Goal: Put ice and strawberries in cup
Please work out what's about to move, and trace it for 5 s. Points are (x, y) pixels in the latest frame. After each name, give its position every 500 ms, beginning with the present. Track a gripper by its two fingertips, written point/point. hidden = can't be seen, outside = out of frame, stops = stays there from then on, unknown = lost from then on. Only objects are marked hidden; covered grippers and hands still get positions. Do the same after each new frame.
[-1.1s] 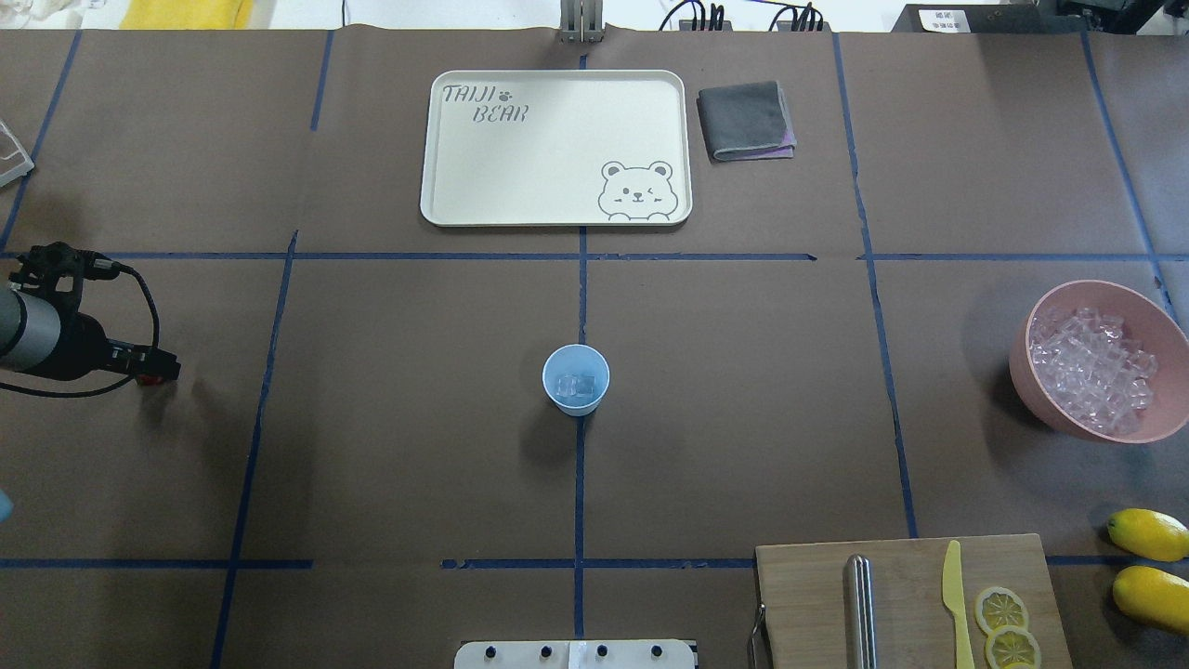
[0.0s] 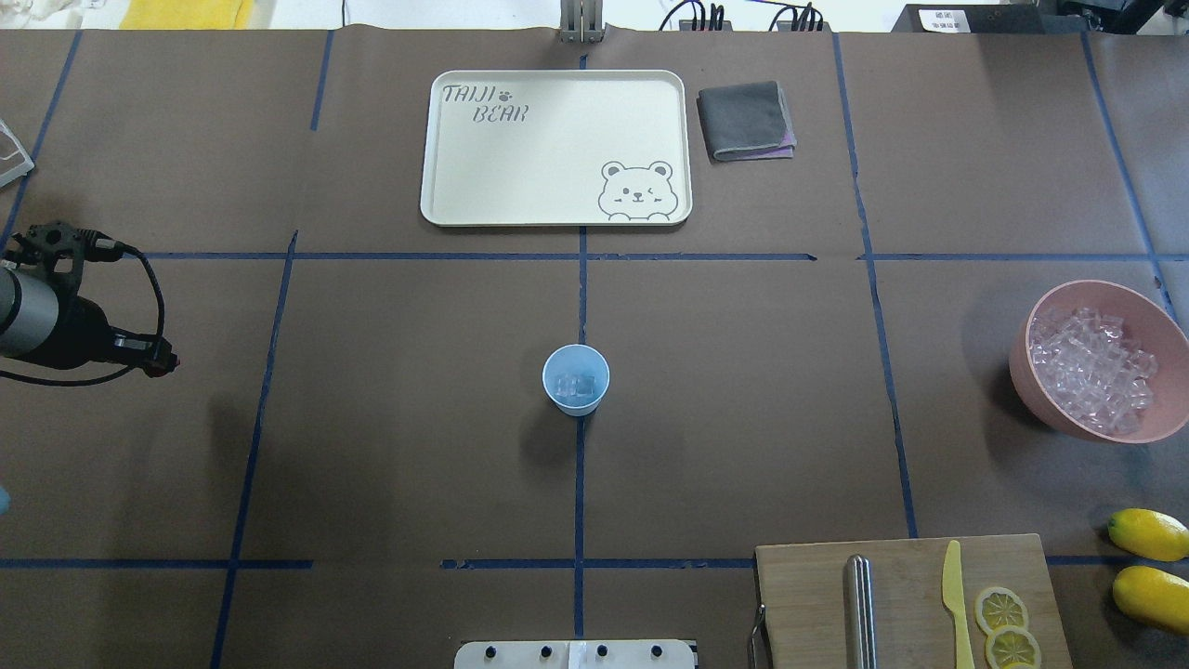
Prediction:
red strawberry: (156, 366) (221, 331) (345, 325) (459, 343) (546, 348) (567, 357) (576, 372) stops
robot's left gripper: (149, 360)/(172, 363) (207, 319)/(234, 322) (325, 322)/(355, 324) (450, 337)/(478, 336) (537, 347)/(564, 344) (535, 353)/(589, 348) (498, 354)/(575, 354) (368, 341)/(447, 356) (209, 293)/(283, 319) outside/(37, 282) outside

